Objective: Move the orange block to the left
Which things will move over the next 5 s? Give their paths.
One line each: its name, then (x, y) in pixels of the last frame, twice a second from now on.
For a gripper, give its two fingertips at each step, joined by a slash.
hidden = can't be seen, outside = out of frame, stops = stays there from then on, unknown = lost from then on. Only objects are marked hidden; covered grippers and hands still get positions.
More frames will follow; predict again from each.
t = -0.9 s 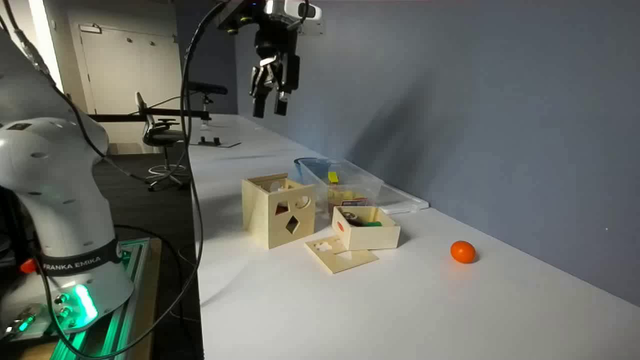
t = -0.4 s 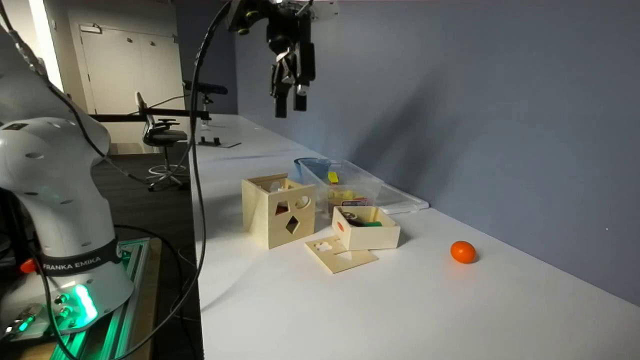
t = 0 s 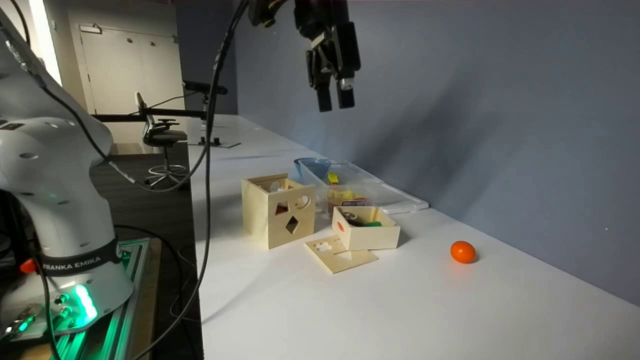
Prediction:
gripper: (345, 107)/(326, 112) (376, 106)/(352, 104) (376, 105)/(352, 103) (439, 127)/(405, 122) (488, 165)/(447, 154) (489, 188)/(450, 173) (489, 197)/(451, 181) (488, 227)/(452, 210) (478, 246)/(445, 229) (481, 256)/(447, 240) (480, 253)/(446, 237)

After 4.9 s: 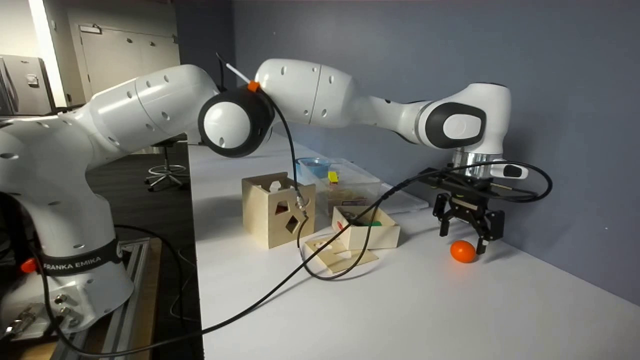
orange ball: (463, 252) (463, 252) (463, 252) (459, 235) (449, 183) (400, 169) (383, 167) (373, 166) (363, 162) (358, 153) (349, 150)
gripper: (478, 253)/(444, 237) (487, 255)/(453, 240) (482, 260)/(453, 246) (476, 254)/(456, 245) (462, 185)/(441, 183) (407, 171)/(390, 168) (389, 170)/(373, 167) (384, 172)/(368, 168) (369, 165)/(355, 163) (363, 154)/(352, 156) (354, 151)/(344, 152)

